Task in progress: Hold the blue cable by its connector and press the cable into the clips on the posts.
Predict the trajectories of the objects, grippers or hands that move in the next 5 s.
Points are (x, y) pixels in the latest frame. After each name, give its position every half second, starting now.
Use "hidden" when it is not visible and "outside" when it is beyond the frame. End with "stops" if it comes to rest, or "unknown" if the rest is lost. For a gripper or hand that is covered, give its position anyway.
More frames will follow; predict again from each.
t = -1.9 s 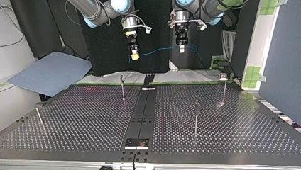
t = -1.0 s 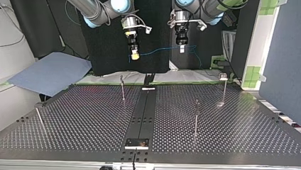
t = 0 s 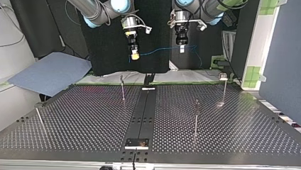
blue cable: (173, 47) (173, 47) (173, 47) (173, 47) (174, 46) (174, 45) (175, 50) (177, 56) (180, 65) (184, 73) (188, 78)
robot's left gripper: (182, 52) (182, 52) (182, 52) (182, 52) (186, 49) (186, 49) (189, 50) (193, 58) (197, 71) (199, 83) (209, 85)
robot's right gripper: (136, 56) (136, 56) (135, 56) (136, 53) (136, 53) (136, 53) (132, 58) (135, 69) (143, 76) (147, 79) (150, 82)

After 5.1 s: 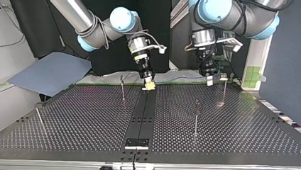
blue cable: (189, 78) (191, 81) (192, 87) (194, 95) (195, 99) (195, 99) (194, 102) (194, 105) stops
robot's left gripper: (210, 84) (212, 83) (211, 93) (213, 100) (214, 106) (211, 105) (210, 110) (213, 115) (214, 118) (215, 116) (216, 110)
robot's right gripper: (151, 85) (154, 90) (155, 94) (152, 102) (156, 103) (155, 104) (155, 106) (154, 109) (147, 112) stops

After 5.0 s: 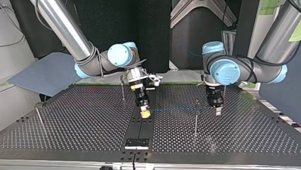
robot's left gripper: (216, 110) (213, 106) (211, 100) (204, 95) (204, 97) (204, 97) (200, 98) (187, 97) (185, 101) (184, 113) (184, 117)
robot's right gripper: (147, 112) (147, 112) (147, 112) (147, 112) (147, 111) (146, 111) (143, 112) (142, 112) stops

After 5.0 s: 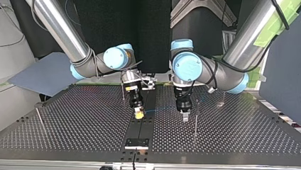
blue cable: (192, 104) (191, 104) (191, 105) (188, 104) (184, 102) (182, 99) (180, 96) (177, 92) (175, 88) (174, 85) (174, 84)
robot's left gripper: (184, 117) (183, 116) (180, 115) (174, 109) (166, 102) (158, 92) (151, 87) (146, 83) (139, 75) (135, 72) (136, 69)
robot's right gripper: (140, 113) (140, 113) (140, 112) (136, 106) (128, 98) (121, 93) (119, 90) (113, 83) (110, 75) (108, 72) (106, 72)

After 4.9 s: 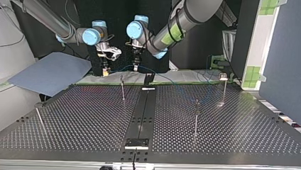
blue cable: (174, 84) (173, 85) (173, 87) (172, 91) (172, 94) (171, 94) (171, 95) (171, 96) (171, 98) (170, 101) (170, 102)
robot's left gripper: (136, 70) (136, 68) (134, 71) (130, 75) (131, 77) (129, 80) (130, 82) (131, 85) (132, 85) (132, 92) (133, 91)
robot's right gripper: (107, 72) (103, 75) (102, 74) (101, 76) (98, 78) (96, 80) (95, 81) (96, 82) (96, 83) (94, 86) (94, 86)

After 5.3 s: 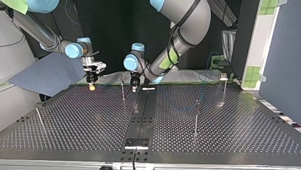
blue cable: (170, 102) (170, 100) (170, 96) stops
robot's left gripper: (135, 89) (136, 87) (131, 84) (127, 71) (125, 74) (125, 76) (125, 75) (125, 72) (128, 71) (133, 68) (139, 63)

